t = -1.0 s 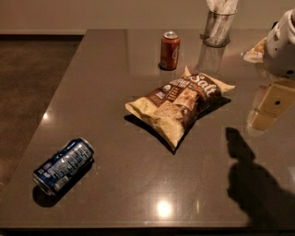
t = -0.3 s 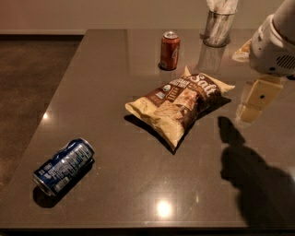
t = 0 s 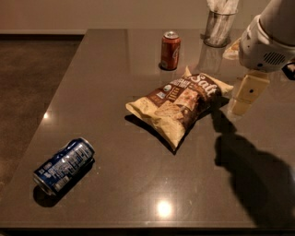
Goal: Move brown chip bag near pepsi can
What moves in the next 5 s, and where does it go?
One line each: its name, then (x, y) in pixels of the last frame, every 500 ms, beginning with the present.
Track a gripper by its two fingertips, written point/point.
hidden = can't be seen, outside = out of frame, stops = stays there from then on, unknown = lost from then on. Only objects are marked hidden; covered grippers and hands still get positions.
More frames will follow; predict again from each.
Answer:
brown chip bag: (177, 103) (177, 103) (177, 103) (176, 103) (170, 102) (157, 94) (145, 92) (134, 95) (128, 102) (123, 108) (121, 112)
robot gripper: (232, 117)/(224, 55) (220, 112)/(208, 59) (210, 111)/(197, 66) (200, 108)/(189, 76) (186, 98)/(185, 87) (172, 88)/(171, 79) (159, 85)/(158, 77) (149, 88)/(148, 79) (144, 94)/(143, 85) (139, 101)/(138, 89) (139, 110)/(137, 88)

